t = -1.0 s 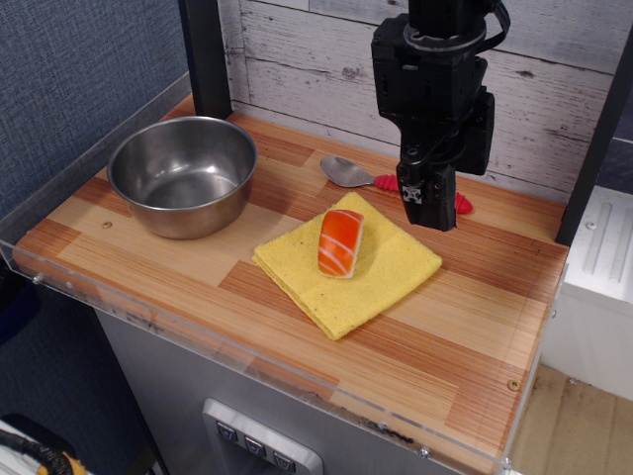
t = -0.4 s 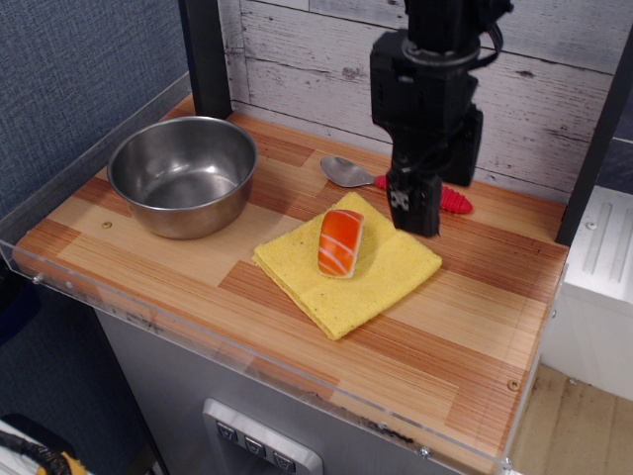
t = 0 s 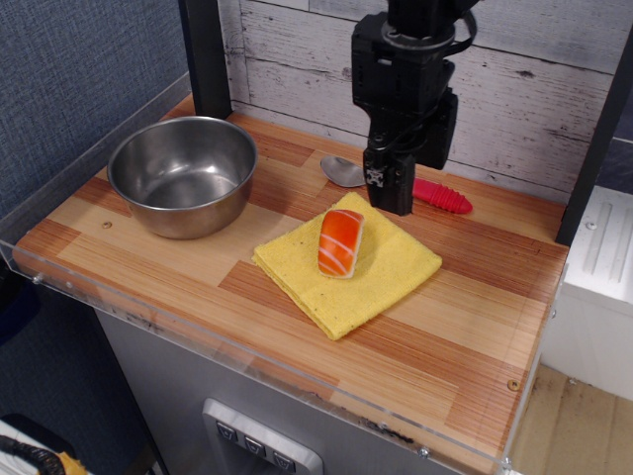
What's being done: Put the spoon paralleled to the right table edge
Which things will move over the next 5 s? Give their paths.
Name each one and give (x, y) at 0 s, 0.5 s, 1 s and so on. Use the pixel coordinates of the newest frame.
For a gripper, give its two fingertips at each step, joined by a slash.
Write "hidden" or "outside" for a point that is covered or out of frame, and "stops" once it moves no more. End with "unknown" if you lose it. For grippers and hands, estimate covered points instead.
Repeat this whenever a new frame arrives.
red-handled spoon: (396, 185) (396, 185) (396, 185) (396, 185) (396, 185) (396, 189) (402, 168) (414, 147) (413, 139) (411, 157) (409, 176)
black robot gripper: (393, 211)/(430, 165) (391, 211)/(426, 169) (399, 208)/(429, 167) (415, 211)/(442, 174) (422, 215)/(445, 186) (428, 209)/(444, 189) (433, 188)/(450, 168) (439, 171)/(464, 153) (426, 170)/(465, 158) (404, 187)/(449, 185) (381, 203)/(433, 211)

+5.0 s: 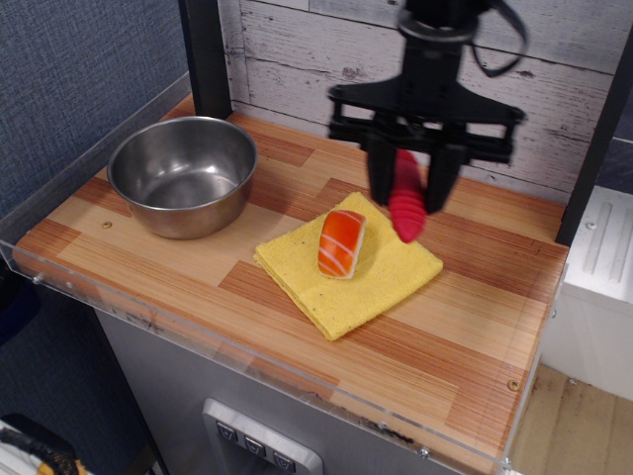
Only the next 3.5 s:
red-handled spoon: (409, 176) (470, 227) (490, 269) (483, 290) (476, 311) stops
black robot gripper: (381, 203)/(433, 211) (438, 252)/(491, 264) (458, 298)/(507, 312) (452, 320)/(500, 333) (446, 342)/(493, 355) (413, 330)/(495, 353) (427, 308)/(517, 331) (431, 256)/(528, 270)

